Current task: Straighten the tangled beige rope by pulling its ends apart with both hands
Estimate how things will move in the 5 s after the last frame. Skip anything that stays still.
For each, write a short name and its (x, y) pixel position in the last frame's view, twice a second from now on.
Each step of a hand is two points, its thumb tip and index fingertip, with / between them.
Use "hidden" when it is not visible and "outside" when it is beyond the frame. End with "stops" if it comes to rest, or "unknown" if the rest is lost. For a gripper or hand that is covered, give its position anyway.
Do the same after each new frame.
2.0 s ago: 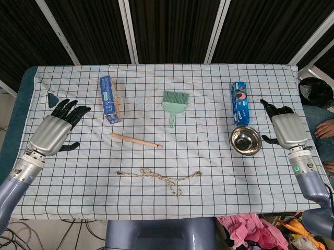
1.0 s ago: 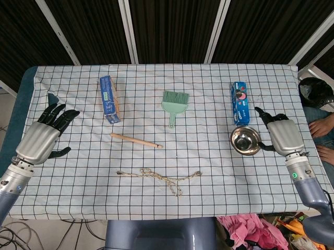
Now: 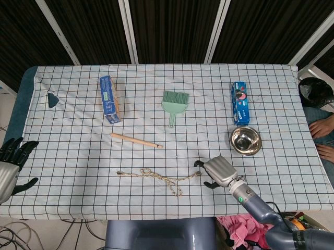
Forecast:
left robot hand: (38, 179)/(39, 142) (51, 177)/(57, 142) (53, 177)/(59, 142) (53, 177)/(58, 142) (52, 177)/(57, 141) (51, 176)/(56, 141) (52, 176)/(58, 142) (70, 167)/(82, 140) (88, 166)/(98, 142) (103, 170)/(113, 149) (112, 177)/(122, 158)
right robot hand: (204, 183)/(195, 166) (196, 180)/(191, 170) (196, 178)/(193, 171) (194, 179)/(192, 173) (193, 179)/(192, 174) (193, 178)/(192, 175) (193, 178)/(193, 175) (195, 176)/(195, 173) (196, 174)/(196, 171) (197, 172)/(197, 170) (198, 171)/(199, 168)

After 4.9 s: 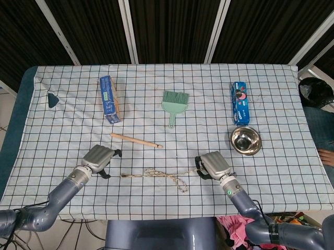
beige rope: (165, 176) (166, 176) (167, 175) (167, 175) (168, 174) (168, 174) (169, 173) (169, 170) (169, 162) (170, 156) (172, 157)
left robot hand: (110, 176)/(121, 157) (119, 179)/(127, 163) (123, 180)/(130, 166) (127, 180)/(132, 170) (129, 178)/(132, 173) (130, 177)/(132, 174) (130, 176)/(132, 173) (130, 173)/(132, 171) (122, 162)/(123, 160) (95, 151)/(96, 149) (79, 151)/(80, 148)
right robot hand: (198, 171)/(199, 168) (198, 170)/(199, 168) (199, 169)/(199, 166) (199, 168)/(199, 165) (199, 167)/(200, 165) (200, 167)/(201, 165) (201, 167)/(201, 165) (202, 166)/(203, 164) (212, 164)/(212, 162) (239, 162)/(239, 160) (259, 165)/(259, 163)

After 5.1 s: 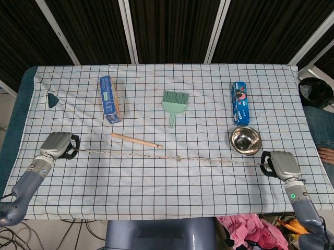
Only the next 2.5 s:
beige rope: (173, 158) (173, 160) (174, 164) stops
left robot hand: (76, 151)/(77, 148) (73, 154)/(74, 151) (76, 156)/(76, 154) (76, 159)/(78, 149) (62, 165)/(65, 139) (34, 174)/(29, 140)
right robot hand: (262, 166)/(262, 164) (268, 166)/(268, 164) (268, 167)/(268, 165) (268, 171)/(268, 159) (269, 176)/(270, 147) (269, 176)/(272, 142)

